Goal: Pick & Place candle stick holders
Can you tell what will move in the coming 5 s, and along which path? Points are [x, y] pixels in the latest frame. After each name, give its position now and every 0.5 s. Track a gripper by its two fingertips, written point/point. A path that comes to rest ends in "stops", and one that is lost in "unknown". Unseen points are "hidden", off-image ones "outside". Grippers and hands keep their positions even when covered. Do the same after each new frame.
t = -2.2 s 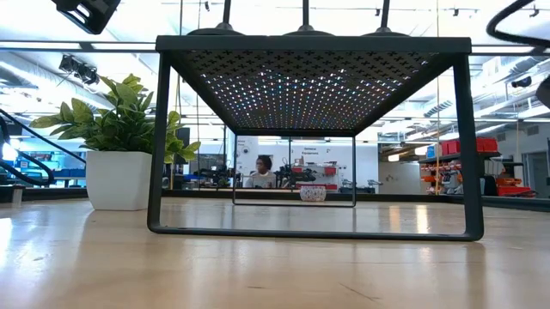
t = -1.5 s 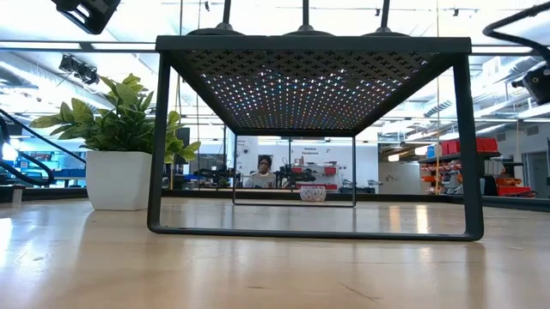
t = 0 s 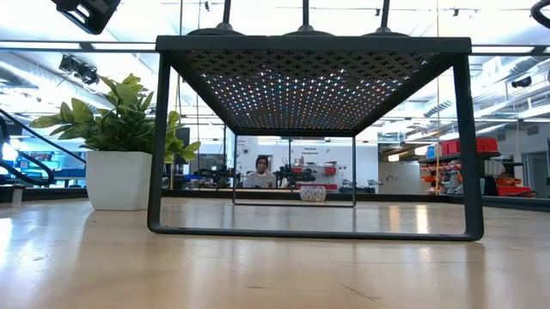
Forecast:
pale round candle holder: hidden hidden hidden hidden hidden hidden hidden hidden [528, 75] [452, 75] hidden
robot's right gripper: outside outside outside outside outside outside outside outside [543, 54]/[545, 65] [441, 62]/[454, 73] [348, 52]/[363, 70]

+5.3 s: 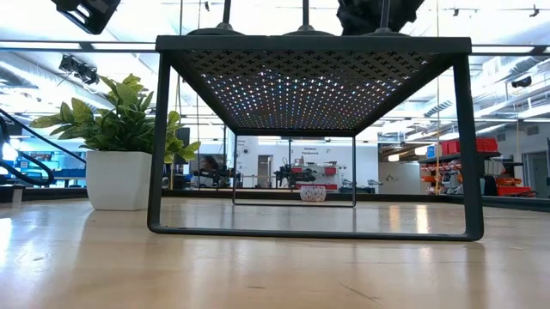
robot's right gripper: [329, 53]/[343, 72] [305, 61]/[317, 74] [303, 65]/[314, 77] [298, 95]/[309, 105] [289, 100]/[300, 111] [287, 98]/[298, 110] [286, 100]/[297, 113] [287, 105]/[298, 114] [293, 104]/[303, 113] stops

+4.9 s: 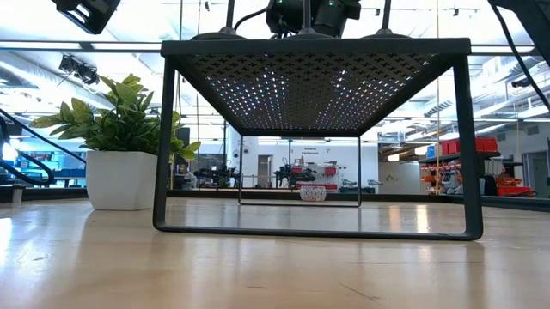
robot's right gripper: [290, 101]/[301, 112] [292, 100]/[307, 114] [292, 101]/[305, 115] [293, 97]/[305, 115] [294, 97]/[305, 115] [294, 97]/[305, 116] [303, 85]/[314, 104] [326, 69]/[336, 84] [333, 100]/[349, 109] [324, 118]/[340, 132] [320, 129]/[338, 144]

